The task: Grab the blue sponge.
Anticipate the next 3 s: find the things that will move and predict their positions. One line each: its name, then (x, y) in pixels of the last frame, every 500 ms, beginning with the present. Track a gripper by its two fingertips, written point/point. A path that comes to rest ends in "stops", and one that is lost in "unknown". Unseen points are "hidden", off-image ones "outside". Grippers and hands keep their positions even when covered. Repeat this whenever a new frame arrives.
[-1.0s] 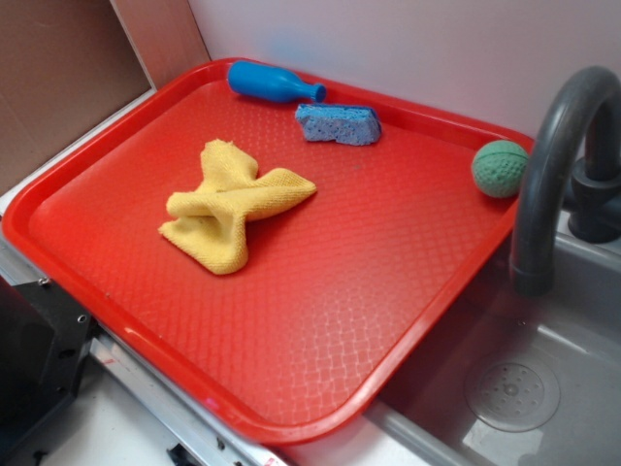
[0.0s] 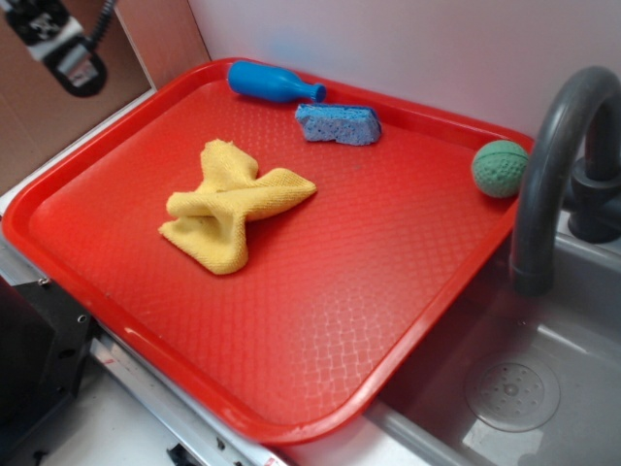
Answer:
blue sponge: (339, 124) (339, 124) (339, 124) (340, 126) (342, 130) (275, 94) (177, 49)
robot's right gripper: (76, 35)/(107, 69) (231, 60)/(245, 108) (326, 82)/(330, 126) (353, 117)/(353, 159) (360, 125)/(360, 154) (295, 98)/(303, 121) (206, 51)/(230, 62)

